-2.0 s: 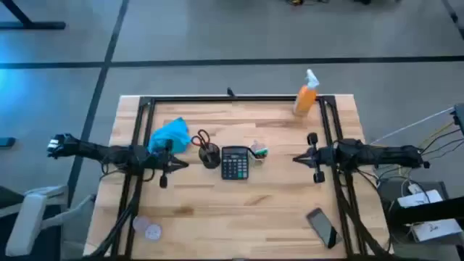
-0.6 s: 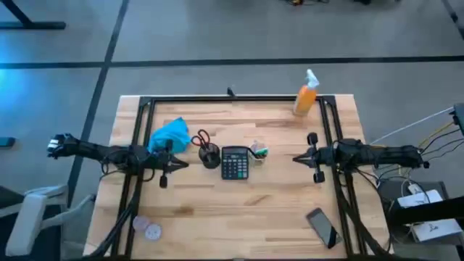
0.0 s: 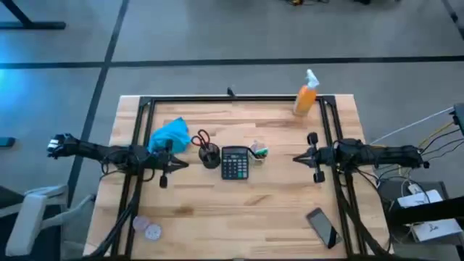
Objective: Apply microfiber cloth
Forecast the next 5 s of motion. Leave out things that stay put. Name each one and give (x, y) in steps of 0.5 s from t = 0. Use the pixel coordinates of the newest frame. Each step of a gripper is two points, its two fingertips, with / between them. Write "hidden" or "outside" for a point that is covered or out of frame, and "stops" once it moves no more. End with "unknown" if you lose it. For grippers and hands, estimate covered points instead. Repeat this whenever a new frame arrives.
smartphone in pink case: (324, 228) (324, 228) (324, 228) (324, 228) (324, 228) (320, 226) (304, 218) (293, 210) (291, 210) (280, 207) (254, 201)
left gripper: (189, 164)/(189, 165) (189, 164)/(189, 165) (188, 157)/(188, 158) (195, 171)/(195, 173) (202, 186)/(202, 188) (212, 197)/(212, 199) (233, 196)/(233, 198) (249, 194)/(249, 198) (257, 196)/(256, 207) (254, 197)/(251, 210) (253, 193)/(249, 207)
right gripper: (292, 159)/(292, 160) (290, 159)/(290, 160) (286, 161)/(286, 162) (296, 180)/(295, 185) (306, 200)/(304, 208) (311, 214)/(309, 225) (294, 208)/(292, 217) (282, 200)/(283, 209) (296, 205)/(298, 217) (282, 210)/(287, 221) (275, 207)/(279, 222)

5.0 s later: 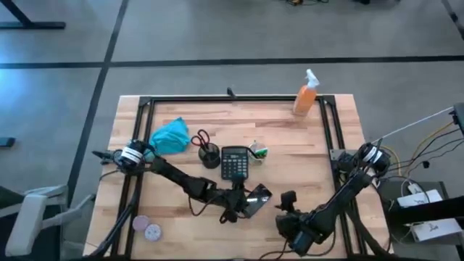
smartphone in pink case: (254, 201) (254, 201) (254, 201) (255, 201) (255, 203) (247, 203) (242, 199) (240, 196) (236, 201) (236, 200) (240, 194)
left gripper: (253, 193)/(249, 207) (243, 187)/(241, 197) (244, 189)/(242, 198) (247, 192)/(245, 202) (238, 191)/(236, 201) (235, 190)/(233, 202) (238, 191)/(238, 198) (234, 192)/(236, 198) (222, 186)/(222, 195) (220, 180)/(220, 193) (227, 176)/(231, 191)
right gripper: (275, 207)/(279, 223) (265, 203)/(268, 216) (255, 201)/(260, 216) (251, 201)/(254, 213) (249, 203)/(252, 209) (246, 200)/(246, 205) (241, 197)/(242, 201) (239, 195)/(240, 199) (236, 199)/(237, 203) (238, 198)/(237, 202) (243, 192)/(239, 197)

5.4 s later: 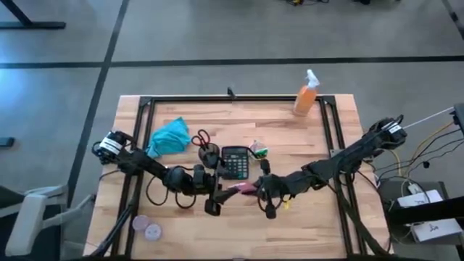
smartphone in pink case: (244, 189) (243, 188) (242, 185) (240, 181) (227, 176) (225, 180) (225, 179) (225, 178) (224, 178) (227, 176) (233, 176)
orange spray bottle: (305, 96) (305, 96) (305, 96) (305, 96) (305, 96) (305, 96) (305, 96) (306, 97) (308, 111) (300, 145) (289, 178)
left gripper: (233, 173)/(240, 189) (238, 174)/(242, 187) (238, 175)/(243, 183) (238, 174)/(241, 178) (227, 169)/(229, 172) (230, 171)/(231, 176) (231, 171)/(233, 174) (231, 170)/(233, 173) (231, 171)/(232, 174) (233, 167)/(235, 170) (238, 165)/(241, 168)
right gripper: (246, 188)/(241, 193) (246, 187)/(241, 192) (246, 184)/(240, 189) (247, 179)/(243, 188) (277, 140)/(275, 151) (298, 98)/(305, 107) (304, 84)/(313, 90) (307, 82)/(314, 87) (312, 96)/(317, 101) (305, 129)/(308, 134) (291, 167)/(292, 172)

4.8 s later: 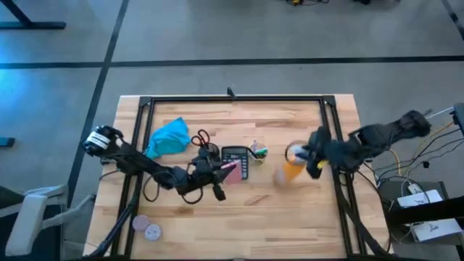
smartphone in pink case: (230, 173) (237, 179) (237, 183) (236, 188) (241, 191) (249, 191) (252, 190) (255, 189) (257, 188) (257, 185) (257, 181)
orange spray bottle: (291, 169) (286, 193) (282, 203) (278, 212) stops
left gripper: (235, 163)/(237, 166) (244, 168)/(246, 172) (243, 174)/(245, 177) (243, 179)/(245, 182) (248, 182)/(250, 186) (257, 183)/(259, 186) (260, 181)/(262, 185) (263, 180)/(265, 184) (266, 178)/(268, 183) (266, 174)/(268, 178) (265, 169)/(268, 173)
right gripper: (297, 153)/(297, 159) (283, 188)/(284, 193) (285, 196)/(285, 205) (286, 205)/(286, 217) (303, 203)/(304, 215) (292, 215)/(292, 219) (292, 214)/(292, 220) (291, 213)/(292, 221) (291, 212)/(292, 223) (286, 204)/(292, 219) (282, 197)/(291, 215)

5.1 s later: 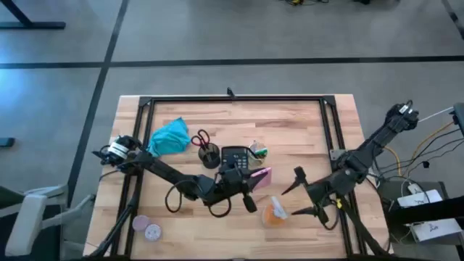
smartphone in pink case: (257, 180) (258, 180) (259, 181) (253, 179) (251, 177) (250, 172) (241, 172) (235, 174) (233, 177) (232, 184) (231, 190)
left gripper: (265, 168)/(268, 173) (266, 168)/(269, 173) (267, 169)/(270, 173) (261, 167)/(264, 171) (258, 165)/(261, 170) (257, 161)/(259, 166) (247, 163)/(250, 167) (240, 167)/(242, 170) (239, 171)/(241, 175) (239, 182)/(241, 186) (240, 192)/(241, 196)
right gripper: (281, 195)/(291, 214) (273, 196)/(285, 219) (268, 200)/(280, 223) (268, 201)/(280, 223) (270, 202)/(279, 219) (268, 200)/(280, 215) (265, 197)/(277, 217) stops

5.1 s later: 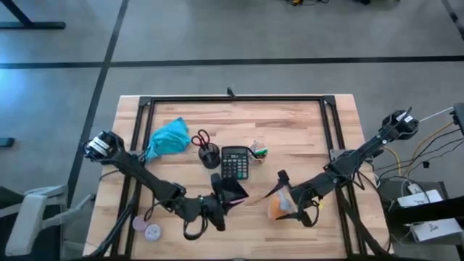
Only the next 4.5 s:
smartphone in pink case: (231, 191) (235, 190) (238, 187) (240, 180) (248, 172) (253, 172) (256, 171) stops
orange spray bottle: (280, 207) (280, 207) (280, 207) (280, 207) (285, 214) (287, 211) (290, 209) (287, 205) stops
left gripper: (240, 194)/(241, 198) (238, 195)/(240, 198) (239, 194)/(241, 198) (244, 191)/(246, 195) (251, 184)/(253, 187) (256, 184)/(258, 187) (260, 183)/(261, 187) (260, 183)/(262, 186) stops
right gripper: (264, 197)/(276, 219) (264, 197)/(276, 219) (264, 197)/(276, 219) (264, 197)/(276, 219) (270, 209)/(285, 229) (276, 200)/(291, 221) (272, 199)/(286, 221) (271, 196)/(283, 218) (272, 196)/(284, 219) (287, 188)/(295, 212)

